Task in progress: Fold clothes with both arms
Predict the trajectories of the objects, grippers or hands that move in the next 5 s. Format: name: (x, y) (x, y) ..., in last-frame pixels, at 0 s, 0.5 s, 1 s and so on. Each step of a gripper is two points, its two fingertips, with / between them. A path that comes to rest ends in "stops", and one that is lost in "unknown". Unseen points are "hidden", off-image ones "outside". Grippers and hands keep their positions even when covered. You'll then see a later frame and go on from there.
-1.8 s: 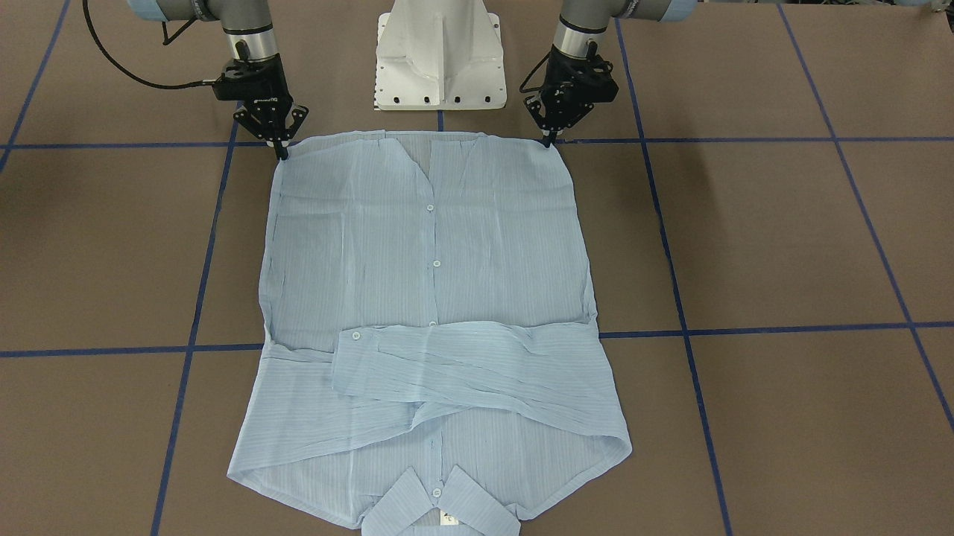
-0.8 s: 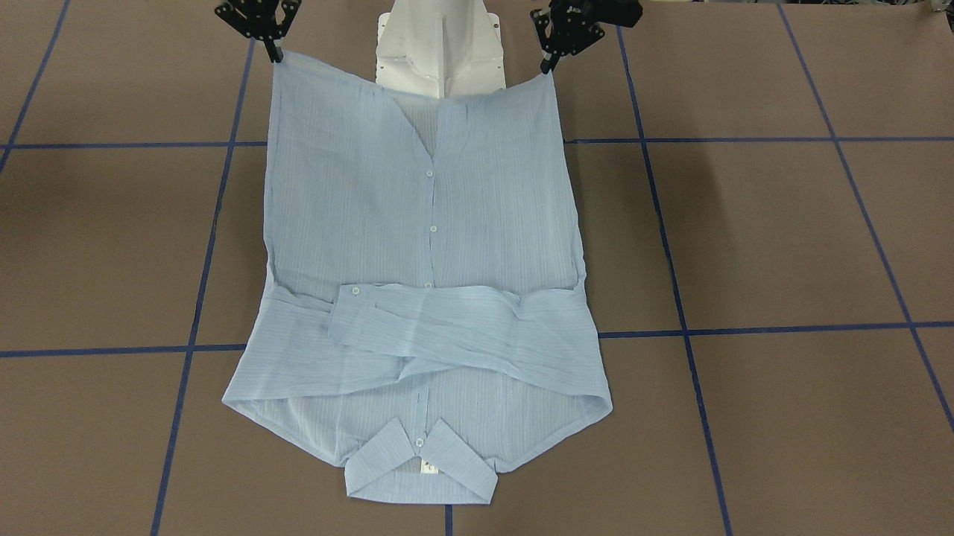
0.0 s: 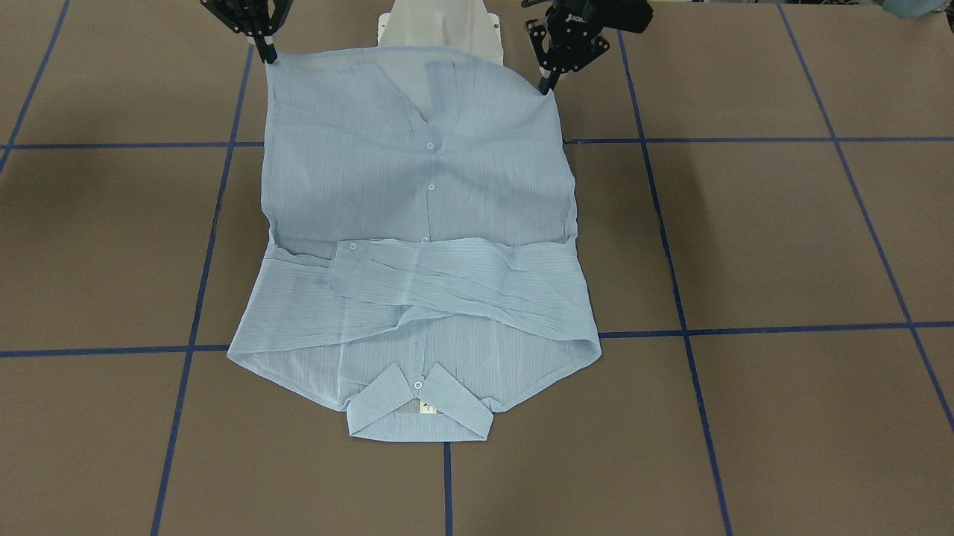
light blue button-up shirt: (419, 243) (419, 289) (418, 297) (418, 302) (417, 306) stops
robot's left gripper: (545, 93)/(545, 93) (565, 177)/(565, 177) (566, 242)/(566, 242) (574, 309)/(574, 309) (585, 342)/(585, 342) (585, 351)/(585, 351) (587, 352)/(587, 352) (590, 354)/(590, 354) (596, 358)/(596, 358) (604, 360)/(602, 360) (611, 340)/(581, 335)
robot's right gripper: (272, 64)/(271, 64) (293, 135)/(293, 135) (284, 208)/(283, 208) (267, 299)/(267, 299) (253, 336)/(252, 336) (241, 345)/(241, 345) (233, 348)/(233, 348) (233, 348)/(233, 348) (236, 351)/(228, 349) (239, 351)/(225, 349) (261, 346)/(207, 340)

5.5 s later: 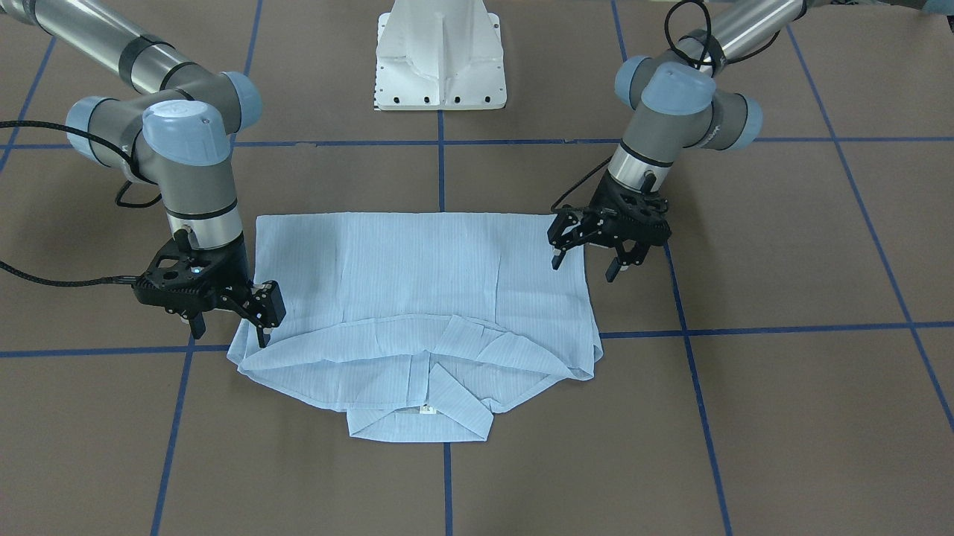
light blue button-up shirt: (417, 311) (417, 311) (417, 311) (417, 311) (417, 311) (417, 311) (417, 311) (421, 312) (464, 327) (490, 347) (516, 367)
robot's left gripper: (606, 280)/(556, 268) (590, 250)/(545, 241) (582, 242)/(543, 236) (571, 239)/(544, 234) (572, 229)/(548, 225) (573, 225)/(551, 221) (562, 222)/(556, 221) (575, 230)/(574, 230) (643, 286)/(642, 286) (701, 404)/(700, 404) (689, 497)/(688, 497)
robot's right gripper: (263, 344)/(204, 336) (263, 343)/(203, 335) (263, 343)/(204, 335) (264, 342)/(205, 334) (265, 342)/(205, 334) (266, 341)/(207, 333) (267, 341)/(208, 333) (269, 340)/(209, 333) (273, 339)/(214, 332) (284, 334)/(226, 326) (317, 309)/(260, 304)

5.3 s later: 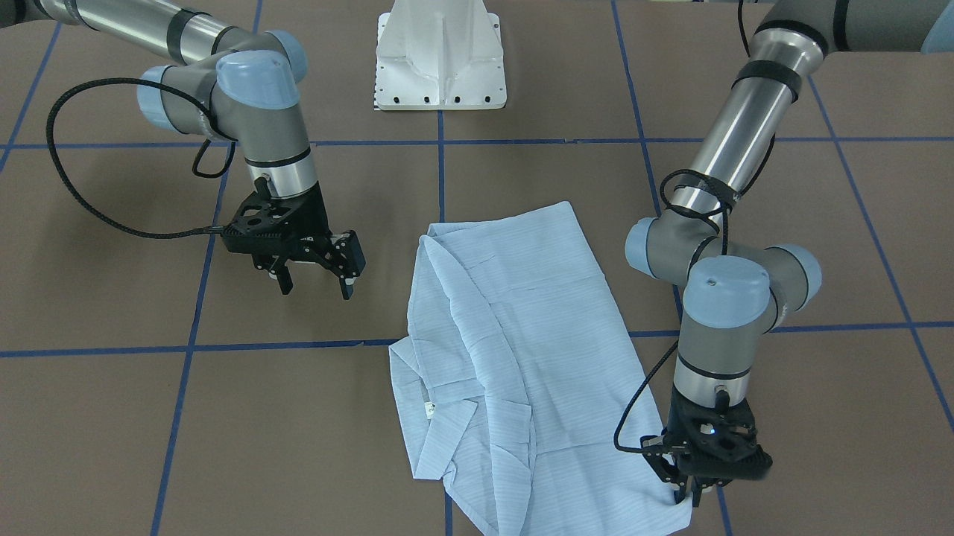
robot's left gripper: (690, 500)/(684, 499) (727, 470)/(668, 459) (733, 461)/(665, 448) (737, 454)/(670, 442) (742, 448)/(675, 436) stops
robot's right gripper: (348, 296)/(292, 292) (409, 267)/(356, 258) (459, 265)/(406, 259) (472, 268)/(426, 275) (463, 268)/(431, 281) (461, 269)/(434, 280) (461, 268)/(436, 279) (463, 268)/(438, 279) (463, 271)/(441, 280) (454, 277)/(450, 279) (452, 279)/(452, 279)

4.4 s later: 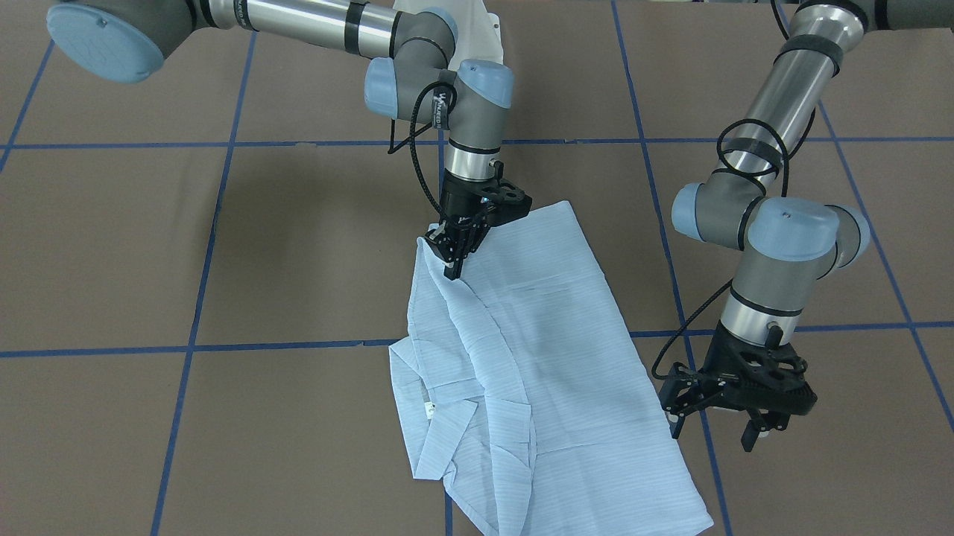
robot's left gripper: (742, 446)/(676, 434) (742, 446)/(676, 434) (740, 446)/(674, 433) (738, 444)/(673, 432) (734, 442)/(669, 429) (721, 402)/(659, 385) (692, 328)/(638, 309) (684, 314)/(630, 294) stops
robot's right gripper: (457, 275)/(446, 280) (453, 277)/(453, 277) (428, 287)/(428, 287) (388, 279)/(384, 280) (413, 273)/(370, 284) (427, 256)/(373, 260) (431, 244)/(389, 228) (431, 235)/(398, 214) (439, 242)/(415, 225) (447, 243)/(428, 230) (447, 243)/(434, 234)

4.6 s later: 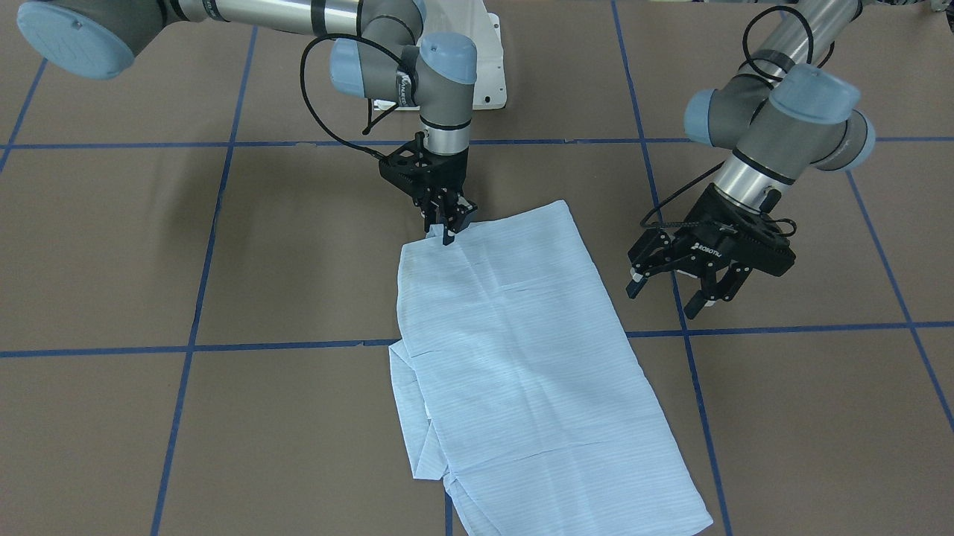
robot's left gripper: (685, 315)/(631, 296) (685, 316)/(632, 297) (684, 316)/(631, 297) (652, 300)/(602, 281) (615, 254)/(571, 240) (590, 234)/(554, 228) (570, 226)/(548, 224) (562, 217)/(540, 214) (565, 208)/(542, 206) stops

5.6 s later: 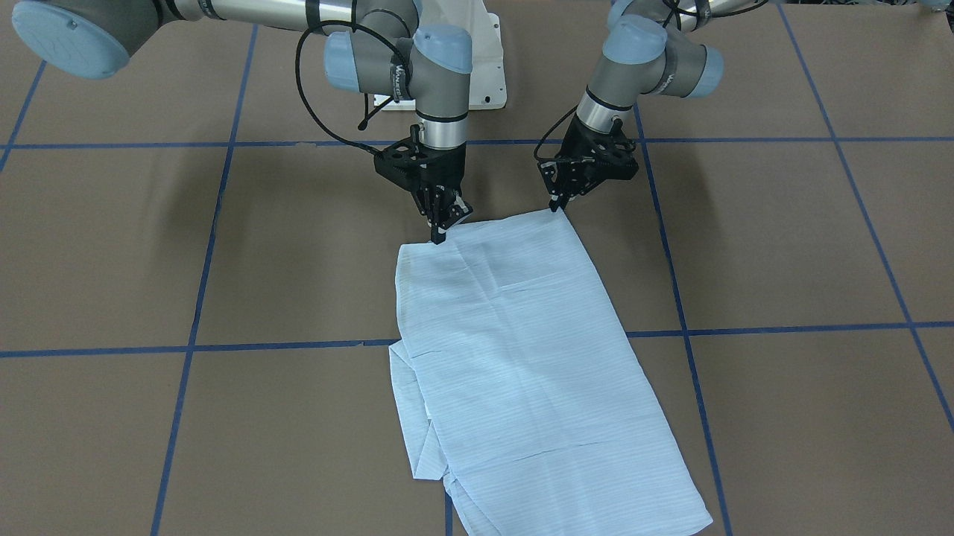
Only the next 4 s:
light blue button-up shirt: (531, 381) (524, 376) (515, 366) (478, 295) (448, 240) (452, 256) (456, 271) (459, 286) (461, 293)
robot's left gripper: (559, 210)/(550, 210) (546, 207)/(546, 207) (519, 180)/(519, 180) (486, 94)/(485, 94) (486, 58)/(485, 58) (487, 96)/(486, 96) (511, 168)/(511, 168) (542, 256)/(542, 256) (568, 320)/(567, 320)
robot's right gripper: (438, 242)/(438, 242) (432, 238)/(432, 238) (402, 178)/(402, 178) (387, 92)/(386, 92) (382, 88)/(382, 88) (392, 127)/(392, 127) (408, 201)/(408, 201) (439, 292)/(438, 292) (442, 334)/(441, 334)

